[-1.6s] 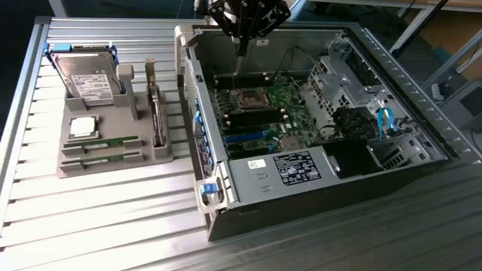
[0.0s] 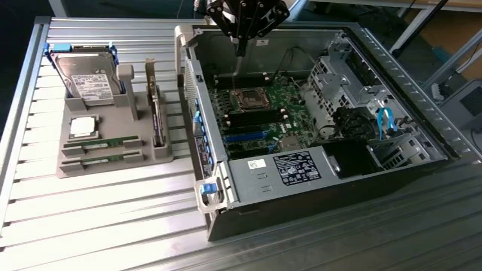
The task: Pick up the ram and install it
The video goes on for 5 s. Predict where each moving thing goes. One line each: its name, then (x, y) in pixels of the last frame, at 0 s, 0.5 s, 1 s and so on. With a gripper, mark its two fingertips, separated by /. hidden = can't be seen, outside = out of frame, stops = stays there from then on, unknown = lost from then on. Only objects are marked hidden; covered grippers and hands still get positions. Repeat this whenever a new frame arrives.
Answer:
gripper: (224, 61)/(224, 61) (217, 61)/(217, 61) (210, 61)/(210, 61) (203, 62)/(203, 62) (196, 62)/(196, 62) (189, 62)/(189, 62) (181, 63)/(181, 63) (173, 63)/(173, 63) (165, 63)/(164, 63) (152, 64)/(152, 64) (140, 64)/(140, 64)

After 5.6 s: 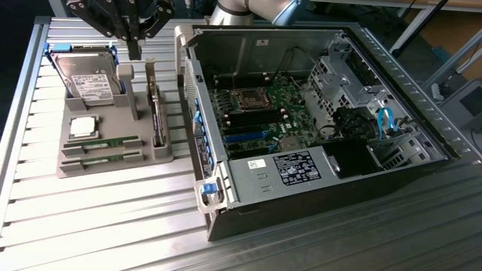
gripper: (119, 65)/(119, 65) (107, 66)/(107, 66) (96, 66)/(96, 66) (86, 67)/(86, 67) (75, 67)/(74, 67) (66, 67)/(66, 67) (60, 68)/(59, 68) (53, 68)/(53, 68) stops

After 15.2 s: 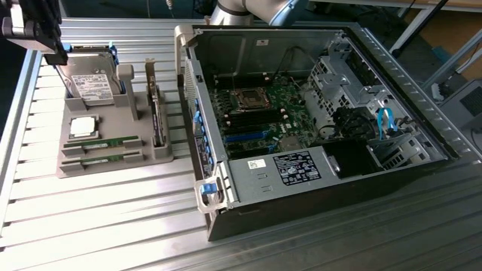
gripper: (41, 71)/(41, 71) (41, 71)/(41, 71) (42, 72)/(42, 72) (43, 75)/(43, 75) (45, 77)/(45, 78) (46, 79)/(45, 79) (46, 80)/(46, 80) (46, 80)/(46, 80) (47, 78)/(46, 85) (46, 81)/(45, 88) (46, 85)/(44, 92)

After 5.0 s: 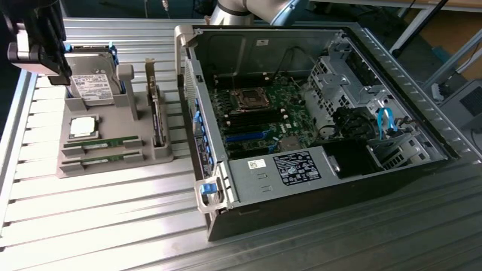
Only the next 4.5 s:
gripper: (46, 85)/(44, 92) (45, 86)/(44, 94) (46, 87)/(44, 95) (47, 89)/(45, 97) (49, 93)/(47, 100) (50, 95)/(49, 103) (52, 98)/(51, 105) (54, 102)/(53, 109) (56, 105)/(55, 112) (58, 109)/(57, 116)

